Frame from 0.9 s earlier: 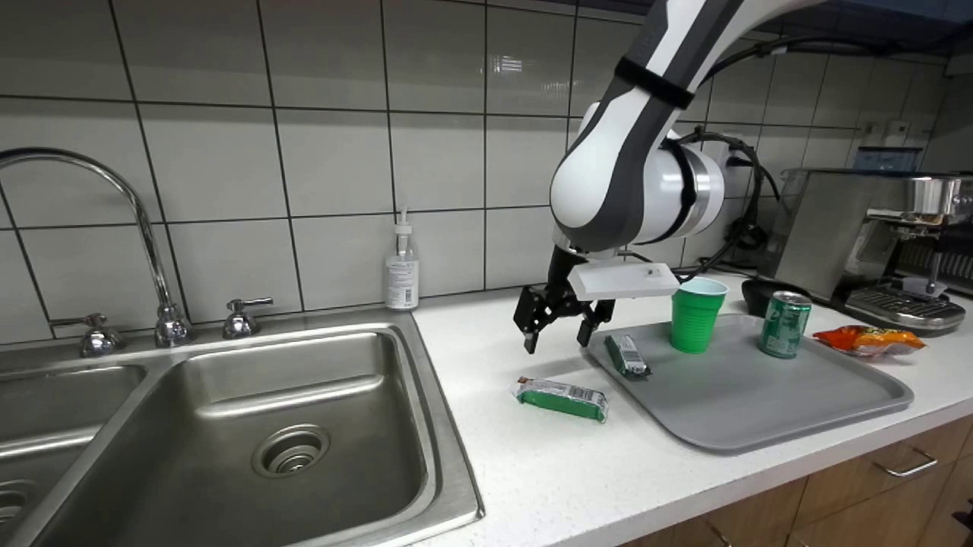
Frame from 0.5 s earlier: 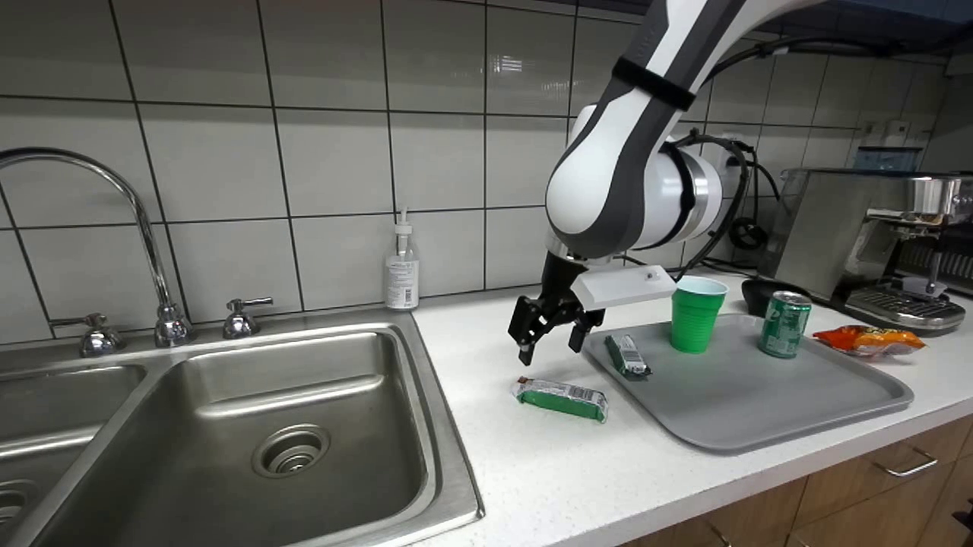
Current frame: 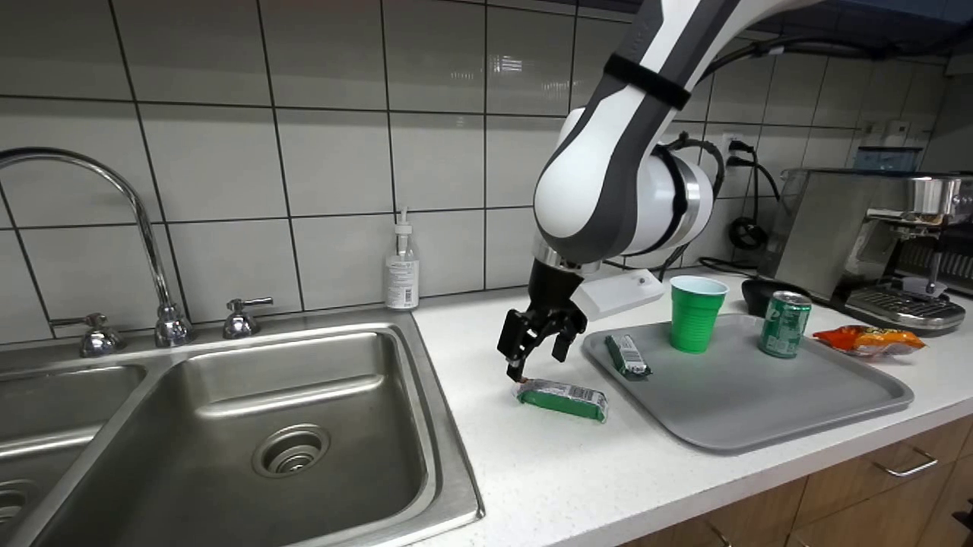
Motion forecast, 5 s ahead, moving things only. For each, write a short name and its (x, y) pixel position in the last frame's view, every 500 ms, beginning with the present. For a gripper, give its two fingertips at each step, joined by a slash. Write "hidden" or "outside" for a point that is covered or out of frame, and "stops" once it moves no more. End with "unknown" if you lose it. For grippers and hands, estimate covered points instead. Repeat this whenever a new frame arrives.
green snack bar: (561, 398) (561, 398) (561, 398) (561, 398) (561, 398) (561, 398) (562, 398) (560, 393) (569, 380) (577, 367) (593, 358)
gripper: (554, 358)/(516, 378) (560, 369)/(529, 394) (563, 372)/(537, 400) (562, 374)/(540, 404) (560, 375)/(539, 404) (560, 377)/(539, 407) (552, 389)/(542, 403) (549, 386)/(539, 399) (544, 366)/(534, 378) (555, 352)/(543, 363) (585, 345)/(571, 354)

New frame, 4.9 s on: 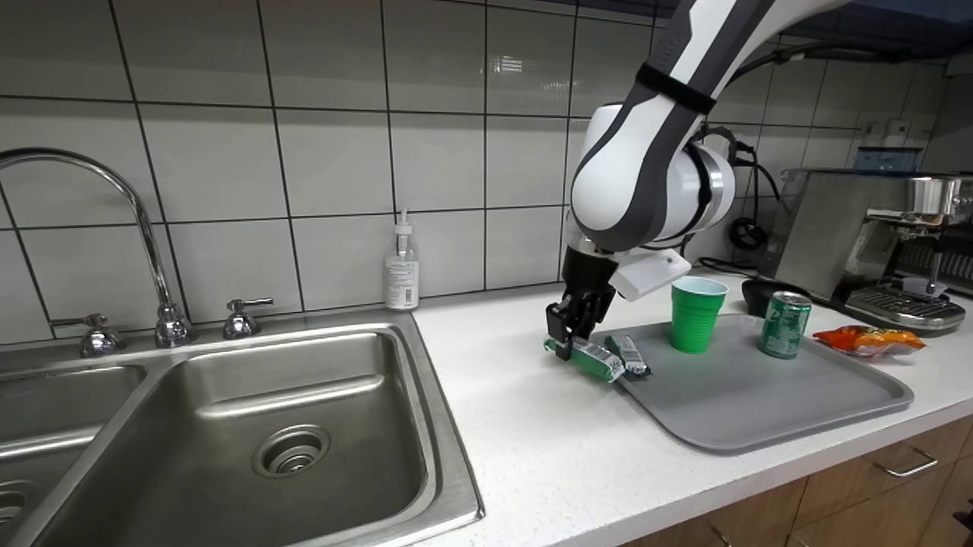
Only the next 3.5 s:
green snack bar: (584, 357) (619, 361) (654, 365) (687, 370) (691, 376) stops
gripper: (577, 347)/(563, 357) (612, 341)/(597, 349) (650, 345)/(632, 352) (681, 358)/(660, 364) (700, 361)/(668, 369) (698, 345)/(649, 357) (673, 325)/(625, 335) (666, 318)/(616, 328)

